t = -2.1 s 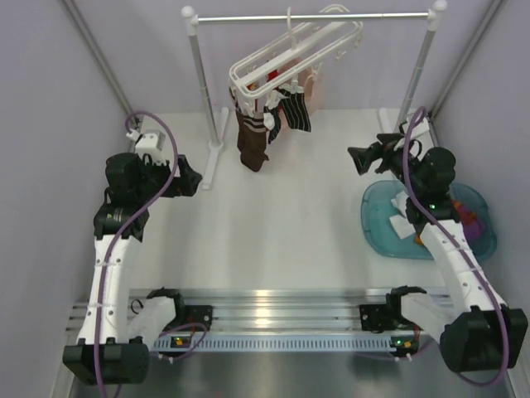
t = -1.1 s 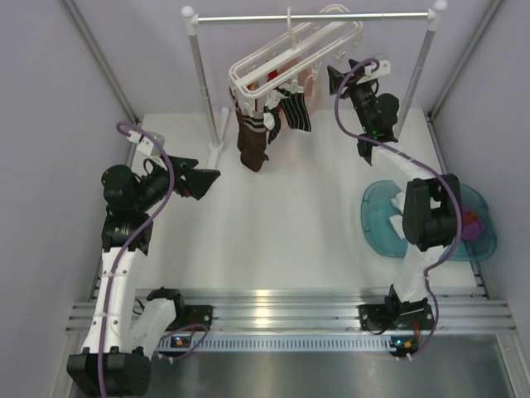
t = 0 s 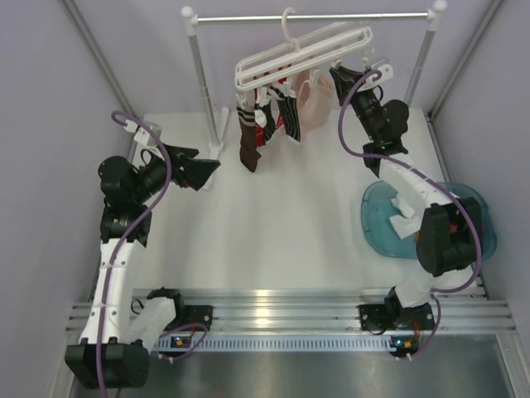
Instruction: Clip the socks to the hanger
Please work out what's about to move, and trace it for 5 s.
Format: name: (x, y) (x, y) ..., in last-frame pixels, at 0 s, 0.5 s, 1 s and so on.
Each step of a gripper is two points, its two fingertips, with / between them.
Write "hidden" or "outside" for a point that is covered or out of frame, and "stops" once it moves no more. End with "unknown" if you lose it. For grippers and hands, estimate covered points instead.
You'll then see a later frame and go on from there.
white clip hanger: (301, 60) (287, 63) (278, 65) stops
robot's left gripper: (198, 150)/(218, 160) (224, 133)/(240, 144) (265, 113)/(277, 123) (270, 109)/(281, 117) (291, 98)/(299, 99) (296, 96)/(306, 96) (299, 94)/(305, 95) (302, 92)/(306, 93) (303, 92)/(307, 92) (301, 90)/(307, 90) (301, 87)/(307, 87)
robot's right gripper: (334, 68)/(335, 67) (319, 84)/(321, 83) (314, 91)/(315, 90) (307, 105)/(309, 104) (302, 104)/(304, 102) (300, 104)/(302, 103) (300, 105)/(302, 103) (299, 113)/(307, 104) (299, 106)/(306, 100) stops

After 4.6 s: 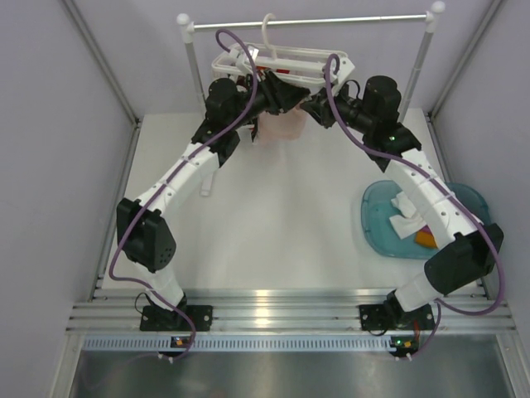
robot's right gripper: (302, 103)/(304, 100) (302, 103)/(304, 101) (301, 123)/(316, 106) (320, 121)/(334, 107) (347, 128)/(365, 111) (410, 218)/(424, 203) (417, 233)/(416, 216) (410, 233)/(407, 218) (411, 232)/(409, 216) (409, 241)/(407, 228) (404, 229)/(404, 229)

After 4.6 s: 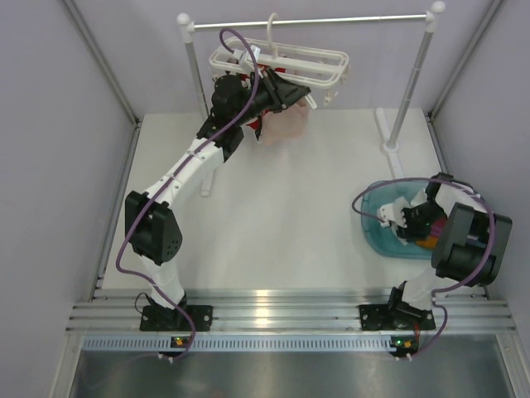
white sock: (408, 221) (414, 207) (419, 193) (380, 167) (338, 148) (322, 141) (314, 137) (311, 134) (309, 133) (309, 134) (307, 157)
white sock: (412, 205) (408, 212) (404, 220) stops
robot's right gripper: (407, 241)/(405, 230) (404, 225)/(404, 224) (415, 185)/(415, 184) (388, 151)/(389, 151) (345, 128)/(345, 128) (320, 123)/(321, 123) (315, 116)/(315, 116) (314, 115)/(314, 115) (312, 112)/(312, 112) (312, 111)/(312, 111) (310, 118)/(317, 115)

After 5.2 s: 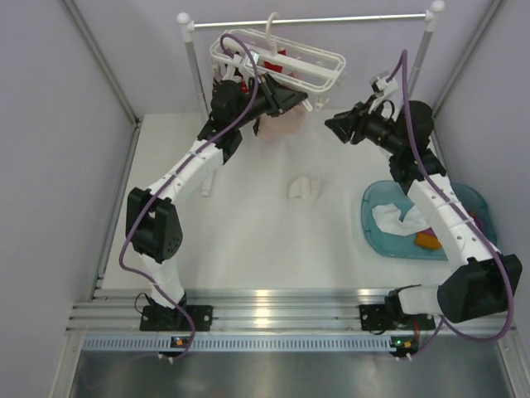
white sock: (306, 187) (320, 187) (320, 187) (320, 187) (314, 191) (306, 219) (317, 235) (320, 236) (320, 236) (323, 224) (313, 172)
robot's right gripper: (327, 120)/(334, 116) (329, 135)/(335, 130) (329, 183)/(337, 180) (322, 179)/(336, 181) (326, 192)/(329, 192) (313, 214)/(313, 213) (320, 224)/(312, 206) (312, 213)/(323, 207) (307, 219)/(318, 214) (318, 212)/(319, 211) (315, 146)/(315, 145)

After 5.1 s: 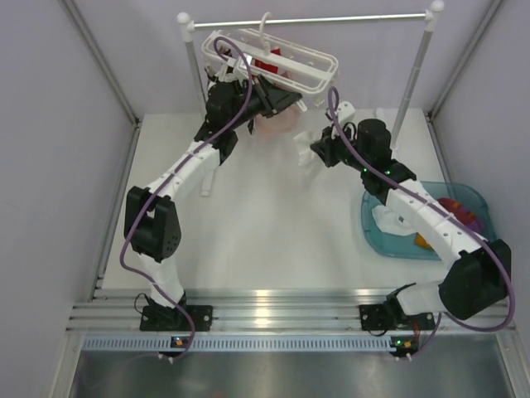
white sock: (308, 154) (307, 141) (305, 139) (307, 135) (308, 131) (307, 133) (305, 134) (300, 136) (293, 135) (288, 133) (280, 127)
robot's left gripper: (297, 95)/(299, 95) (298, 96)/(300, 95) (298, 97)/(300, 96) (298, 97)/(300, 97) (298, 97)/(301, 97) (294, 99)/(305, 95) (289, 99)/(301, 96) (270, 89)/(287, 94) (274, 79)/(290, 104) (285, 75)/(298, 101) (293, 76)/(297, 82)
robot's right gripper: (313, 145)/(314, 144) (310, 131)/(310, 131) (309, 124)/(310, 123) (311, 117)/(312, 117) (309, 113)/(310, 112) (309, 112)/(310, 111) (307, 113)/(308, 112) (303, 116)/(304, 116) (296, 119)/(297, 119) (290, 123)/(291, 123) (288, 127)/(293, 122)

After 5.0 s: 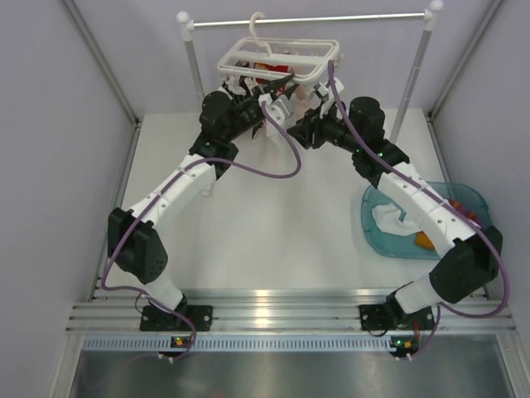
white clip hanger: (278, 61) (278, 63) (278, 64) (278, 65) (278, 66) (277, 66) (272, 67) stops
white sock: (280, 126) (281, 128) (294, 136) (290, 137) (293, 137) (289, 137) (281, 137) (276, 137) (277, 138) (280, 139) (272, 138)
robot's left gripper: (294, 76)/(297, 82) (293, 82)/(296, 87) (291, 83)/(295, 89) (291, 83)/(294, 89) (290, 85)/(293, 91) (285, 84)/(293, 97) (272, 92)/(283, 102) (279, 92)/(289, 94) (284, 102)/(293, 103) (288, 104)/(297, 105) (290, 100)/(298, 102)
robot's right gripper: (288, 129)/(296, 122) (320, 120)/(332, 110) (303, 120)/(315, 106) (295, 115)/(306, 101) (300, 101)/(304, 96) (296, 110)/(299, 105) (290, 112)/(292, 106) (288, 118)/(290, 113) stops

